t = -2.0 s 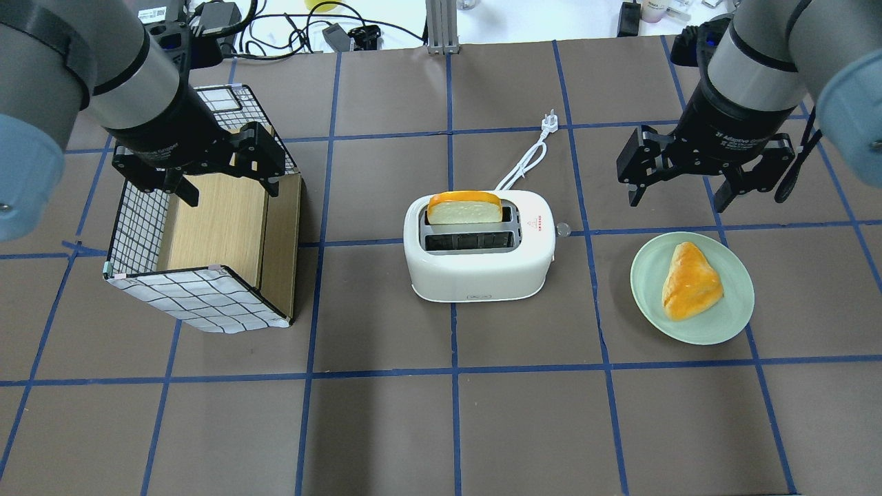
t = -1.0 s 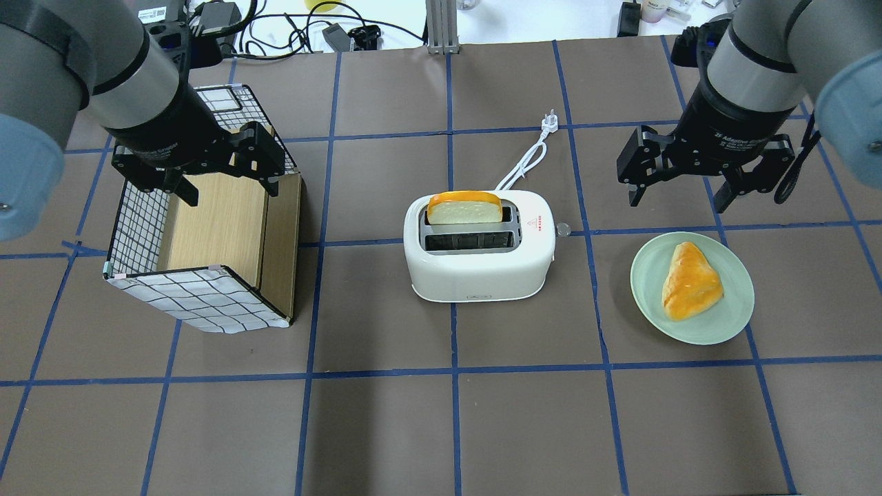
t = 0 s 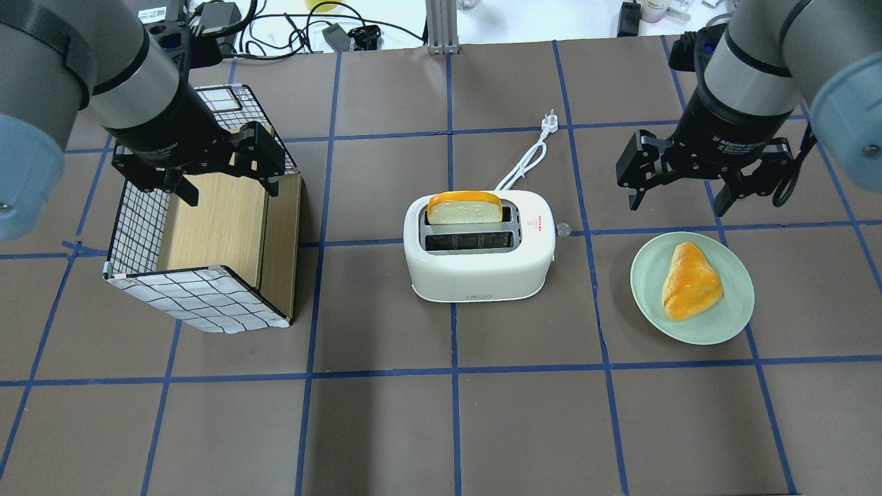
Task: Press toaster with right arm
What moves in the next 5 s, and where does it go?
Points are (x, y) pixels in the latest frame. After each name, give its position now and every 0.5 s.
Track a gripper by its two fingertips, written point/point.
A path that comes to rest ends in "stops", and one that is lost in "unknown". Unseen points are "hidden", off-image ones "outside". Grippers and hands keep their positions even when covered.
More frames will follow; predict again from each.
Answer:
robot's right gripper: (636, 204)/(713, 210) (635, 203)/(712, 209) (635, 200)/(711, 206) (635, 197)/(705, 202) (649, 204)/(663, 205) (634, 196)/(634, 196) (620, 193)/(620, 193) (600, 221)/(600, 221) (583, 225)/(583, 225) (575, 227)/(575, 227) (564, 230)/(564, 230)

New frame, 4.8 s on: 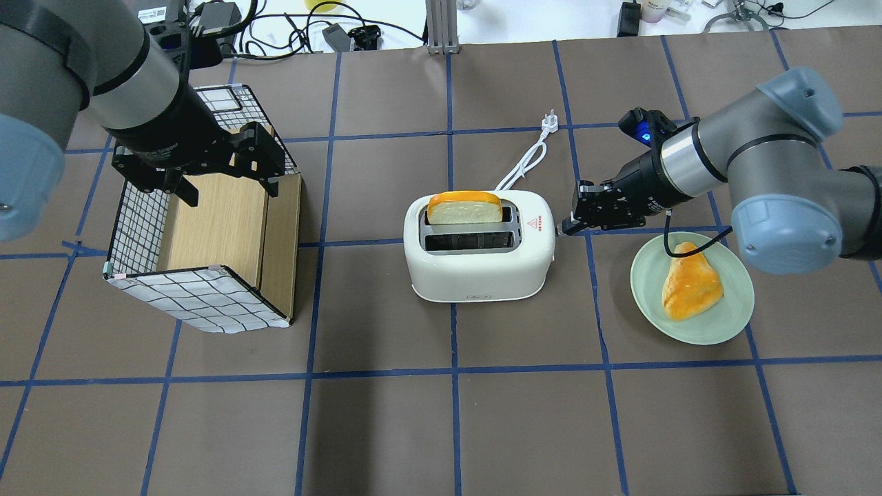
robot's right gripper: (566, 227)/(566, 227) (562, 234)/(562, 235) (560, 237)/(561, 237) (561, 240)/(561, 240) (560, 243)/(561, 243) (561, 244)/(561, 244) (574, 233)/(584, 235) (604, 218)/(653, 228) (652, 198)/(720, 209) (654, 201)/(729, 214) (635, 207)/(713, 220)

